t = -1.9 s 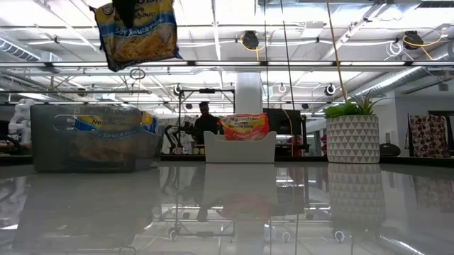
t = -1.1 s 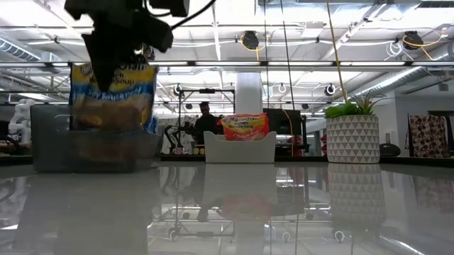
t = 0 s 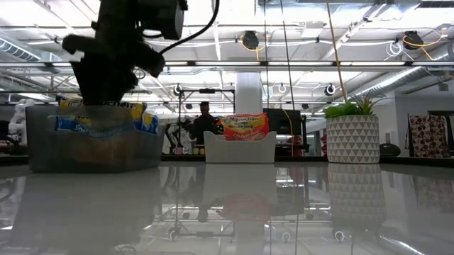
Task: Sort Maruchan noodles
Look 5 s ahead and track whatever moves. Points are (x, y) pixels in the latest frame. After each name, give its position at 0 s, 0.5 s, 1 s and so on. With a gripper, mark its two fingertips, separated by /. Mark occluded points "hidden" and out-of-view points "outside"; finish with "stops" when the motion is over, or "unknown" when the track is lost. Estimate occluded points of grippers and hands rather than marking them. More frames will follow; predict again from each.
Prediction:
robot's left gripper: (108, 121)/(94, 118) (138, 48)/(141, 34) outside outside outside outside outside outside outside (167, 15)/(167, 15) (147, 36)/(147, 36)
robot's right gripper: outside outside outside outside outside outside outside outside outside outside (363, 6)/(363, 6)

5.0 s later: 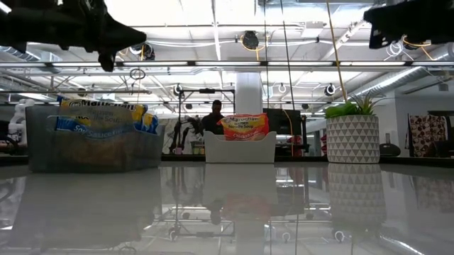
robot's left gripper: (147, 36)/(147, 36) (140, 42)/(140, 42) (140, 41)/(140, 41) (131, 43)/(131, 43) (115, 40)/(115, 40) (110, 47)/(110, 47) (106, 53)/(106, 53) (97, 48)/(97, 48) (92, 27)/(92, 27) (88, 24)/(88, 24) (91, 36)/(91, 36)
robot's right gripper: (363, 6)/(363, 6) (369, 32)/(369, 32) (362, 38)/(362, 38) (340, 80)/(340, 80) (346, 81)/(346, 81) (346, 77)/(346, 77) stops

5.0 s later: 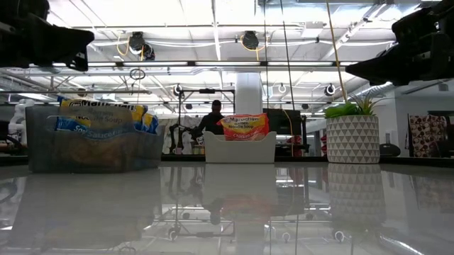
robot's left gripper: (91, 36)/(91, 36) (99, 38)/(99, 38) (100, 30)/(100, 30) (100, 52)/(100, 52) (102, 56)/(102, 56) (106, 61)/(105, 60) stops

